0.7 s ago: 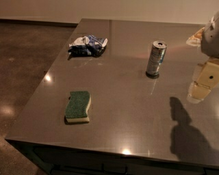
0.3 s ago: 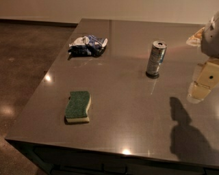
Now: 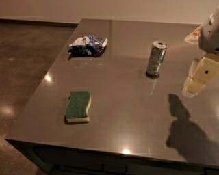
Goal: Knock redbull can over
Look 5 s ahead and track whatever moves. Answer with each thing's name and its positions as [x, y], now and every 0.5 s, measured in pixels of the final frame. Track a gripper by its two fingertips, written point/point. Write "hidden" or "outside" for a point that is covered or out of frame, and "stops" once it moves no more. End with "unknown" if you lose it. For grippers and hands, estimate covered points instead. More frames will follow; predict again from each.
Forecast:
silver and blue Red Bull can: [156, 59] [156, 59] [156, 59] [156, 59] [156, 59] [156, 59] [156, 58] [155, 56] [153, 56] [150, 58] [147, 61]
robot gripper: [187, 94]/[186, 40] [178, 83]/[184, 39] [169, 78]/[180, 39] [161, 75]/[175, 40] [153, 71]/[170, 42] [149, 67]/[164, 42] [149, 61]/[158, 45] [149, 58]/[154, 47] [147, 59]/[151, 49] [145, 62]/[147, 51] [142, 66]/[144, 55]

